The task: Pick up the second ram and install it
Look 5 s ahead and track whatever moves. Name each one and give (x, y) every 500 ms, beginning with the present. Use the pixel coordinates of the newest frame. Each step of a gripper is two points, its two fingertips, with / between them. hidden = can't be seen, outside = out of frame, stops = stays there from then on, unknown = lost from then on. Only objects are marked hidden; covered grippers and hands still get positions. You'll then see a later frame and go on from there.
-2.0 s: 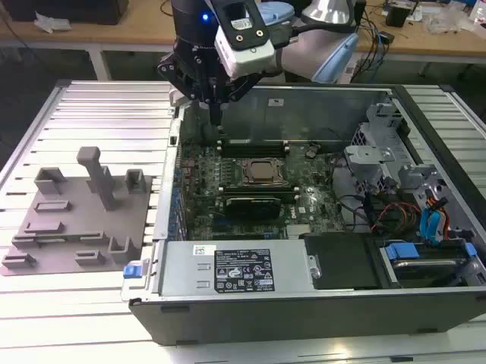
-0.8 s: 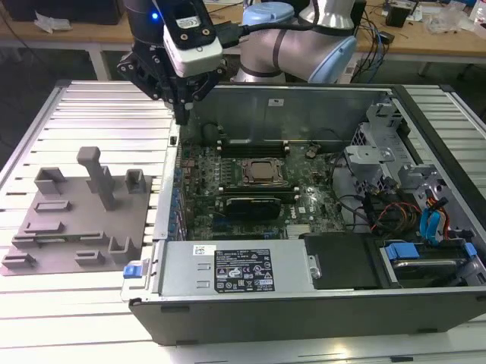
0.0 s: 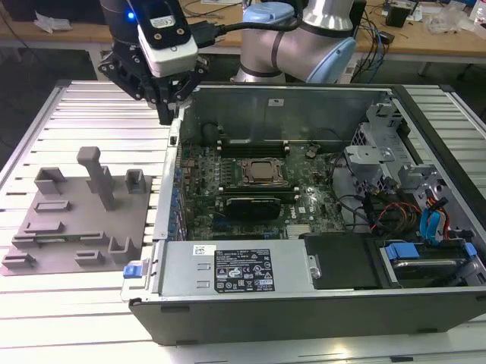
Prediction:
gripper: (164, 124)/(164, 124) (154, 124)/(154, 124) (141, 124)/(141, 124) (130, 124)/(130, 124) (120, 124)/(120, 124) (106, 124)/(106, 124) (92, 124)/(92, 124) (80, 124)/(80, 124) (68, 124)/(68, 124) (45, 124)/(45, 124) (29, 125)/(29, 125)

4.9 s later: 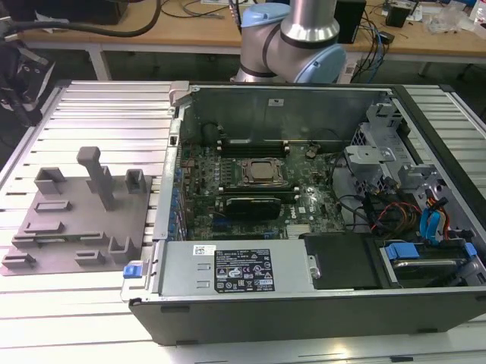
gripper: (32, 125)/(32, 125) (17, 130)/(17, 130) (12, 145)/(12, 145) (12, 151)/(12, 151) stops

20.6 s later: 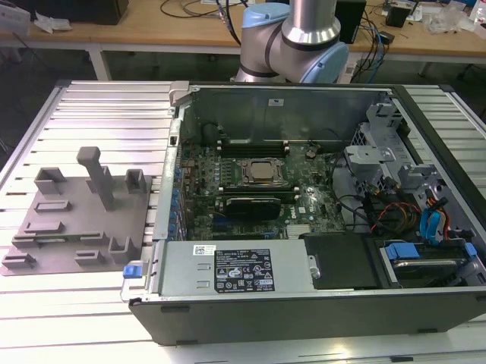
gripper: outside outside (0, 154)/(0, 154) (3, 156)/(3, 156) (4, 156)/(4, 156) (4, 156)/(4, 156) (7, 151)/(1, 161) (10, 156)/(4, 166) (15, 164)/(9, 174) (17, 167)/(11, 177) (18, 170)/(12, 179)

